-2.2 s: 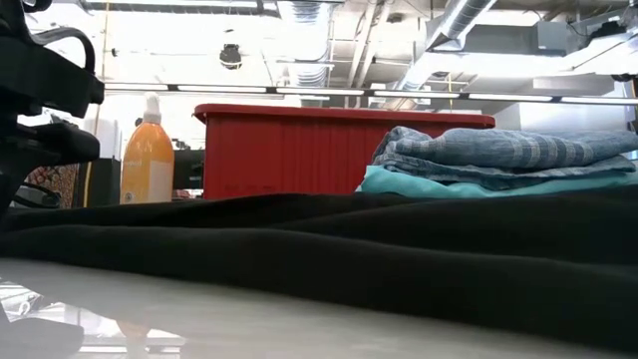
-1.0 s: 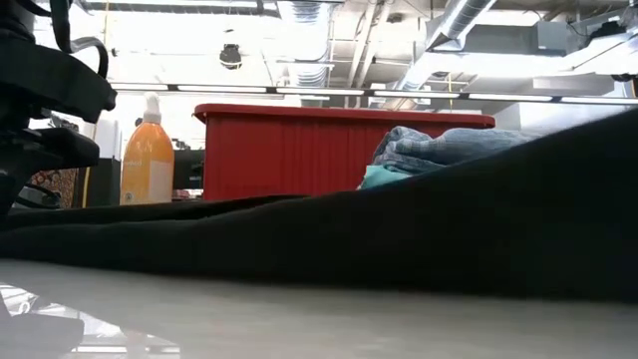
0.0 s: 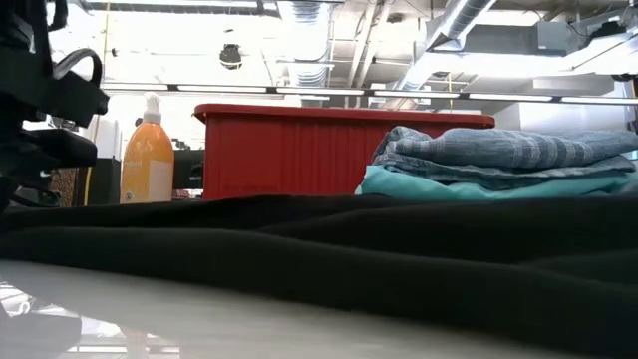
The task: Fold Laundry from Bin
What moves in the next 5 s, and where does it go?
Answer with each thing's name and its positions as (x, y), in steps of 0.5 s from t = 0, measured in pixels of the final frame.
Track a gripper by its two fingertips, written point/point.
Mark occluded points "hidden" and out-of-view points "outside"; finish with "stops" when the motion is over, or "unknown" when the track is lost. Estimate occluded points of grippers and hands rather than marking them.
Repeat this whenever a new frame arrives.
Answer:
black garment: (374, 259) (374, 261) (374, 261) (374, 261) (366, 250) stops
left gripper: outside outside outside outside outside (56, 124)/(64, 122) (126, 118)/(159, 114) outside outside outside outside

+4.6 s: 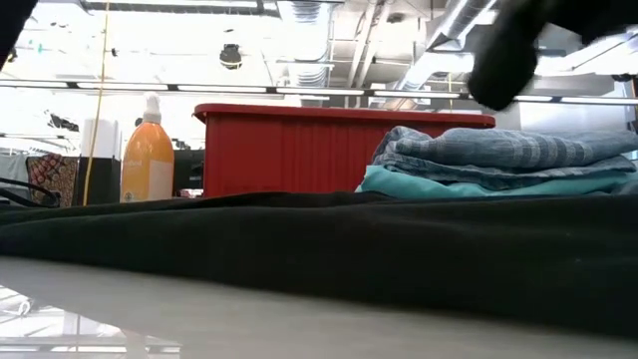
black garment: (364, 251) (364, 253) (361, 250) (363, 247) (369, 245) (369, 253) (369, 269) (369, 273) (369, 273) (399, 256) (422, 232)
left gripper: outside (623, 229)/(636, 225) (610, 229)/(635, 223) (590, 207)/(627, 197) (572, 171)/(615, 157) (534, 158)/(591, 139) (553, 241)/(630, 264) outside outside outside outside

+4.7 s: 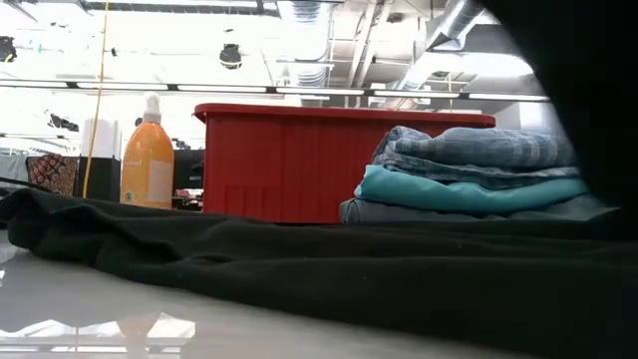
black garment: (419, 244) (424, 224) (429, 204) (369, 234) (369, 234) (369, 234) (369, 234) (369, 234) (369, 234) (372, 239) (365, 241)
left gripper: outside outside outside (269, 26)/(237, 11) outside (211, 77)/(223, 54) (221, 104)/(240, 86) (233, 137)/(261, 126) (249, 159)/(267, 156) (235, 178)/(248, 176) (228, 188)/(240, 186)
right gripper: outside outside outside outside outside outside outside outside (558, 73)/(547, 65) (599, 173)/(587, 166) (592, 207)/(581, 202)

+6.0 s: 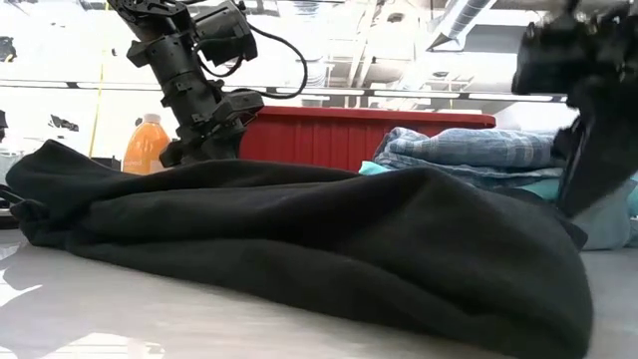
black garment: (334, 241) (334, 241) (334, 241) (334, 241) (307, 236) (278, 232) (275, 234) (263, 236) (225, 244) (209, 247) (209, 247)
left gripper: (217, 194)/(227, 193) (211, 195)/(222, 194) (205, 195)/(217, 194) (199, 195)/(211, 194) (201, 202)/(212, 201) (202, 205)/(212, 204) (197, 200)/(208, 200) (190, 201)/(201, 201) (182, 200)/(194, 200) (188, 180)/(204, 179) (173, 129)/(188, 124)
right gripper: (566, 217)/(557, 210) (555, 211)/(546, 205) (544, 205)/(535, 200) (532, 199)/(523, 194) (531, 201)/(522, 195) (524, 198)/(516, 192) (491, 186)/(485, 180) (466, 203)/(459, 196) (471, 203)/(464, 196) (479, 213)/(472, 206) (482, 221)/(472, 211)

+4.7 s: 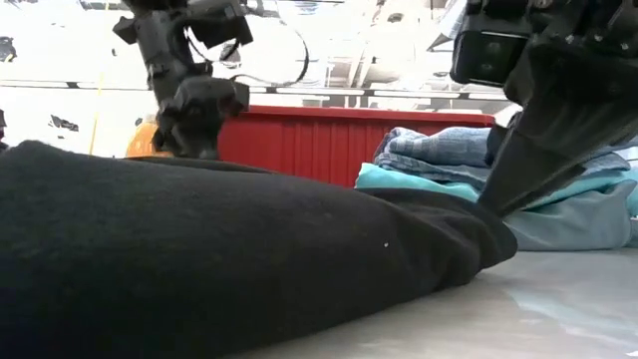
black garment: (209, 247) (209, 247) (209, 247) (208, 251) (198, 251) (186, 250) (180, 250) (183, 251) (184, 251) (188, 256) (194, 265)
left gripper: (194, 168)/(212, 165) (160, 103)/(172, 96) (126, 118)/(145, 106) (52, 215)/(68, 211) (60, 186)/(74, 184) (92, 123)/(104, 119) (86, 139)/(105, 129) (48, 195)/(69, 187) (60, 185)/(84, 173) (121, 181)/(144, 168) (110, 268)/(131, 267)
right gripper: (482, 219)/(476, 212) (482, 223)/(470, 211) (444, 204)/(435, 197) (433, 209)/(425, 201) (405, 203)/(398, 195) (371, 192)/(365, 185) (358, 189)/(352, 183) (386, 205)/(379, 199) (403, 215)/(396, 208) (409, 221)/(401, 214) (418, 233)/(409, 225)

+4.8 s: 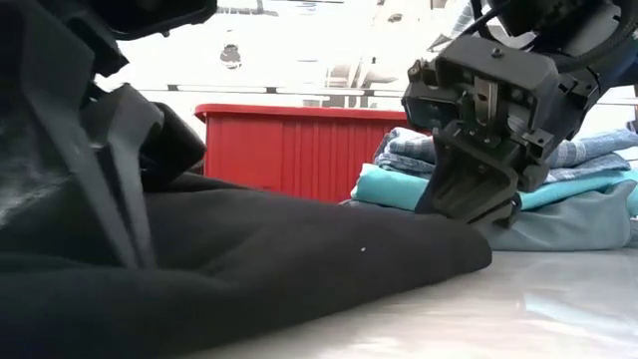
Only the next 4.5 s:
black garment: (194, 264) (194, 265) (176, 246) (164, 234) (164, 234) (176, 239) (223, 251) (325, 259) (349, 259) (349, 259)
left gripper: (135, 273)/(153, 271) (73, 261)/(98, 261) (27, 225)/(42, 221) (0, 202)/(8, 197) outside (168, 175)/(187, 172) (175, 196)/(188, 195) (189, 191)/(201, 190) (233, 159)/(242, 156) (218, 198)/(239, 195)
right gripper: (419, 230)/(410, 222) (417, 237)/(408, 229) (392, 218)/(383, 209) (356, 135)/(354, 153) (242, 71)/(261, 128) (104, 172)/(150, 208) (160, 254)/(202, 251) (499, 247)/(481, 230) (599, 55)/(586, 48) (600, 132)/(574, 120)

